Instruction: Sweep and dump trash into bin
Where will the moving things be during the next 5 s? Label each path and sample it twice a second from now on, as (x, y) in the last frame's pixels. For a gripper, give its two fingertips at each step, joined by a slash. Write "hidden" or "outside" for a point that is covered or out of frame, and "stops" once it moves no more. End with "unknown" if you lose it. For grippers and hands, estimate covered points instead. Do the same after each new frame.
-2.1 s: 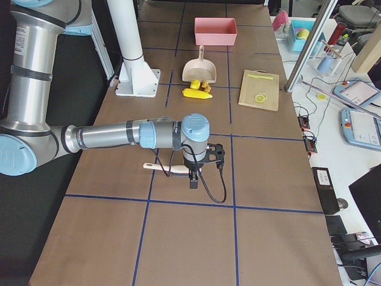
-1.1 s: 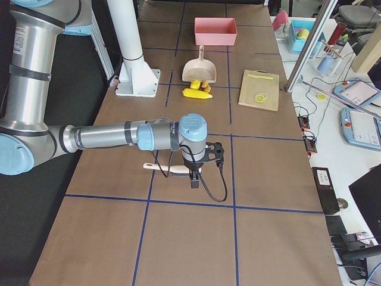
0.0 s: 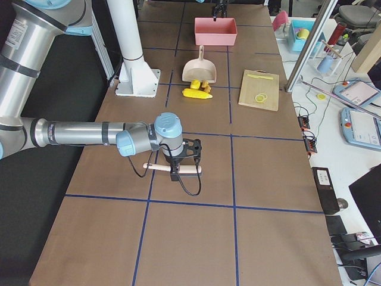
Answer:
beige hand brush with dark bristles: (174, 170) (174, 170) (174, 170) (174, 170) (174, 170) (174, 170) (177, 161) (180, 152) (182, 141) (185, 128) (186, 117)
robot's left gripper: (221, 19)/(214, 22) (218, 27)/(209, 28) (215, 32)/(204, 32) (215, 35)/(203, 35) (214, 38)/(202, 37) (214, 39)/(202, 39) (211, 42)/(199, 42) (208, 47)/(196, 46) (208, 51)/(196, 51) (207, 54)/(195, 53) (206, 55)/(196, 55)
robot's right gripper: (178, 160)/(177, 179) (171, 164)/(169, 183) (171, 158)/(169, 176) (168, 159)/(167, 176) (164, 161)/(164, 177) (163, 162)/(162, 177) (162, 165)/(161, 176) (164, 157)/(164, 161) (171, 142)/(172, 147) (174, 128)/(174, 132) (176, 116)/(176, 119)

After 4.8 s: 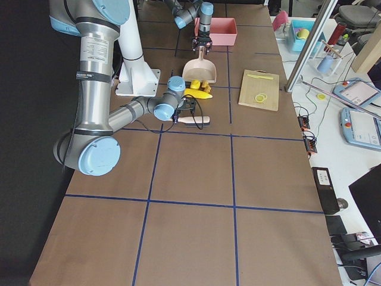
beige hand brush with dark bristles: (187, 121) (186, 112) (186, 106) (186, 100) (186, 94) (187, 89) (189, 83) (192, 79) (197, 76) (199, 75) (199, 74)
yellow toy corn cob: (197, 94) (197, 94) (197, 93) (198, 92) (198, 91) (199, 87) (200, 82) (201, 77) (202, 73) stops
yellow toy potato: (195, 85) (195, 85) (196, 85) (196, 84) (196, 84) (198, 80) (199, 76) (200, 73) (199, 70) stops
tan toy ginger root: (206, 87) (207, 87) (207, 86) (207, 85) (207, 84) (207, 81) (208, 77) (209, 74) (210, 71) stops
robot's right gripper: (175, 120)/(175, 124) (175, 112)/(175, 115) (173, 102)/(173, 105) (171, 99)/(171, 102) (174, 93)/(173, 96) (177, 89)/(176, 91) (179, 83)/(179, 86) (182, 79)/(182, 82) (187, 76)/(186, 79) (189, 73)/(188, 76) (189, 73)/(188, 76)

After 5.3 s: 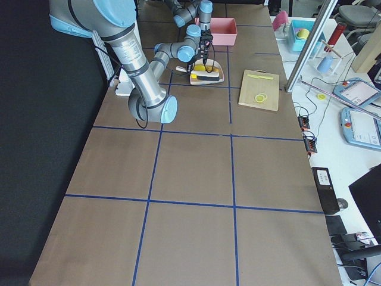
beige hand brush with dark bristles: (199, 74) (201, 76) (201, 83) (201, 94) (201, 105) (200, 113) (199, 117) (199, 119) stops
beige dustpan: (207, 70) (207, 68) (212, 60) (218, 48) (224, 36) (225, 25) (221, 18) (219, 15) (218, 13) (218, 10) (218, 7)
yellow toy corn cob: (204, 70) (206, 71) (210, 65) (216, 53) (222, 41) (223, 31) (219, 24) (217, 22) (215, 20) (213, 27) (211, 35)
yellow toy potato: (199, 68) (200, 68) (204, 61) (210, 49) (216, 37) (217, 26) (214, 19) (212, 17) (211, 14) (208, 22) (204, 31)
tan toy ginger root: (212, 70) (214, 70) (218, 62) (223, 48) (228, 35) (229, 23) (226, 16) (224, 14) (222, 11) (217, 20) (211, 31)
robot's left gripper: (203, 55)/(199, 55) (204, 56)/(200, 56) (205, 55)/(201, 55) (215, 43)/(210, 44) (220, 25)/(217, 26) (217, 13)/(213, 14) (215, 4)/(211, 5) outside outside outside outside
robot's right gripper: (189, 73)/(189, 76) (191, 74)/(190, 77) (190, 78)/(189, 81) (189, 90)/(188, 93) (190, 102)/(189, 105) (188, 113)/(187, 116) (187, 115)/(186, 119) (186, 118)/(185, 122) stops

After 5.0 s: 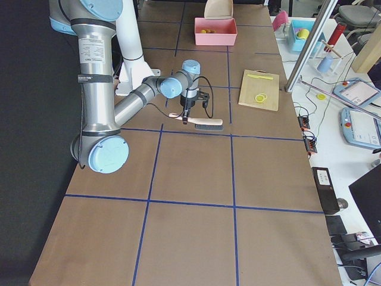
beige dustpan: (218, 7) (222, 8) (224, 15) (221, 33) (220, 45) (216, 53) (209, 58) (203, 63) (200, 65) stops
clear water bottle with black cap: (379, 161) (363, 172) (352, 179) stops
robot's left gripper: outside outside outside (222, 19)/(218, 19) (219, 32)/(214, 32) (216, 37)/(212, 37) (210, 43)/(205, 43) (205, 48)/(200, 47) (203, 50)/(199, 49) (206, 49)/(199, 49) (209, 46)/(197, 47)

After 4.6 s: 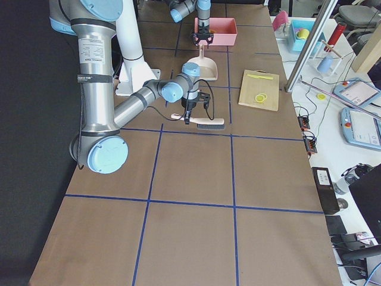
beige hand brush with dark bristles: (200, 122) (196, 129) (194, 137) (194, 146) (194, 154) (194, 160) (192, 159) stops
robot's left gripper: (207, 49)/(198, 49) (211, 44)/(199, 45) (216, 34)/(204, 36) (218, 29)/(206, 32) (219, 27)/(208, 31) (219, 27)/(208, 31) (220, 25)/(209, 29) (222, 17)/(212, 22) (224, 11)/(216, 17) outside outside
robot's right gripper: (188, 121)/(187, 124) (185, 125)/(185, 129) (181, 139)/(181, 142) (181, 155)/(181, 159) (181, 159)/(181, 163) (181, 158)/(182, 164) (185, 151)/(185, 164) (191, 150)/(191, 166) (197, 159)/(198, 176) (202, 168)/(204, 187) (205, 171)/(207, 191)

